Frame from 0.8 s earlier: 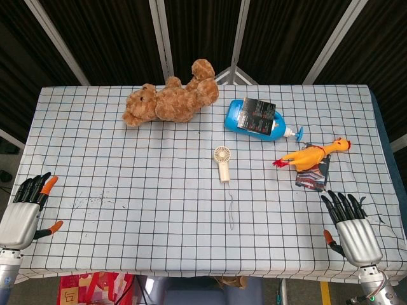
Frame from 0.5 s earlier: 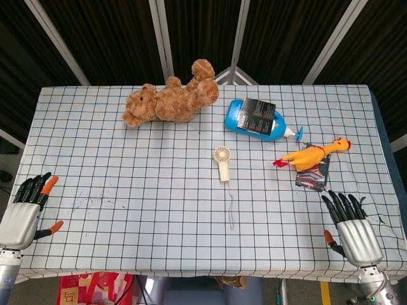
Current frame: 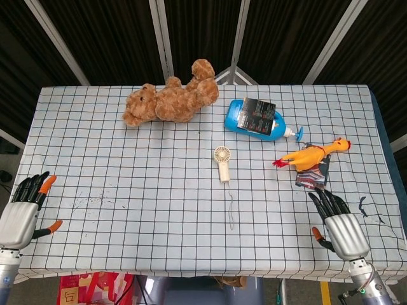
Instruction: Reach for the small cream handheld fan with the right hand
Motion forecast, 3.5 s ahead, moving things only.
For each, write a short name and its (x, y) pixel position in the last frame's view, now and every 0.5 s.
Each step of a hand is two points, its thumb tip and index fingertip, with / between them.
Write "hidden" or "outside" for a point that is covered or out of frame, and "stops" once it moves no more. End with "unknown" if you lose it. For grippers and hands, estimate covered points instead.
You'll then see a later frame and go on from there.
right robot hand: (314, 228)/(309, 193) (274, 204)/(265, 177) (245, 187)/(234, 165) (236, 184)/(226, 163) (233, 184)/(225, 163) (232, 186)/(223, 164) (232, 187)/(223, 164) (232, 178)/(222, 155)

